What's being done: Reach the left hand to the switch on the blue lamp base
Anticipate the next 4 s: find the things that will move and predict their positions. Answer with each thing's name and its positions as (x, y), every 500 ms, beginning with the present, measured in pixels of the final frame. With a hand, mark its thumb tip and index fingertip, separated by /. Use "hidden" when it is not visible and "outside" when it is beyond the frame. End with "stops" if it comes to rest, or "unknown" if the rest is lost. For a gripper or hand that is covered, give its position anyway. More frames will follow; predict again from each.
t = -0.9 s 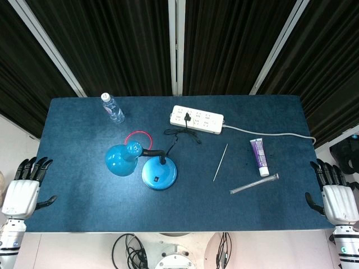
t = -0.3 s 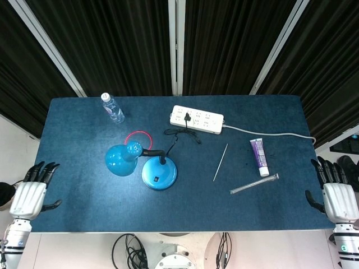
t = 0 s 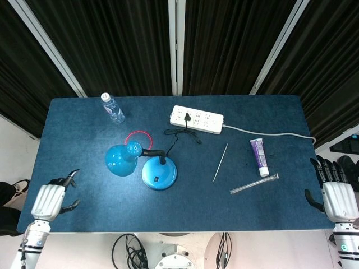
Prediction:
left robot hand: (79, 200)/(79, 170) (109, 200)/(116, 177) (130, 198)/(140, 178) (138, 196)/(149, 178) (143, 196)/(155, 179) (144, 195)/(156, 179) (145, 195)/(156, 179) (142, 194)/(154, 178) (98, 184)/(105, 165)
right robot hand: (306, 190)/(311, 159) (309, 189)/(314, 157) (310, 188)/(315, 157) (311, 189)/(316, 157) (311, 188)/(317, 157) stops

